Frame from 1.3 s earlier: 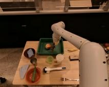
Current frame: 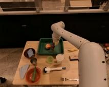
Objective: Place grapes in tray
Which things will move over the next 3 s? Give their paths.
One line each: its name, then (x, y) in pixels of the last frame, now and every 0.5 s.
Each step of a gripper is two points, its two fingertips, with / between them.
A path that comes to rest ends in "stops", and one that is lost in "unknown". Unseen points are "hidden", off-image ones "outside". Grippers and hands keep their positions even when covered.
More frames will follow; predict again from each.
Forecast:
bunch of dark grapes: (53, 47) (53, 47) (54, 47) (54, 48) (53, 48) (54, 48) (53, 49)
robot's right gripper: (55, 45)/(55, 44) (55, 45)/(55, 45) (56, 46)/(55, 45) (56, 46)/(56, 46) (56, 48)/(55, 45) (58, 50)/(54, 42) (58, 50)/(53, 42)

